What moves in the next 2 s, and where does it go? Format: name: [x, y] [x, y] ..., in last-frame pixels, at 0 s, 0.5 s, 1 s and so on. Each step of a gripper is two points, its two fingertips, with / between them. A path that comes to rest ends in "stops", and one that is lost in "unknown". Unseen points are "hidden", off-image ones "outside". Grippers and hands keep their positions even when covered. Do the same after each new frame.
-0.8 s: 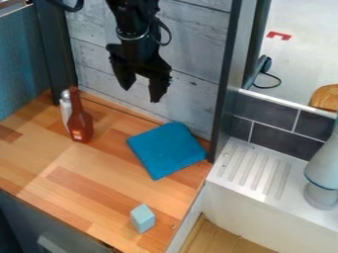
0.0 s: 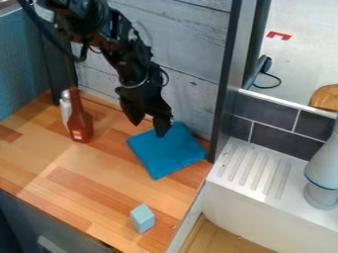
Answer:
blue cloth: [166, 149] [166, 149] [165, 151] [137, 177] [104, 207]
robot gripper: [136, 126]/[161, 137] [138, 139]/[163, 150] [139, 151]/[164, 161] [107, 184]/[137, 193] [69, 215]/[103, 224]

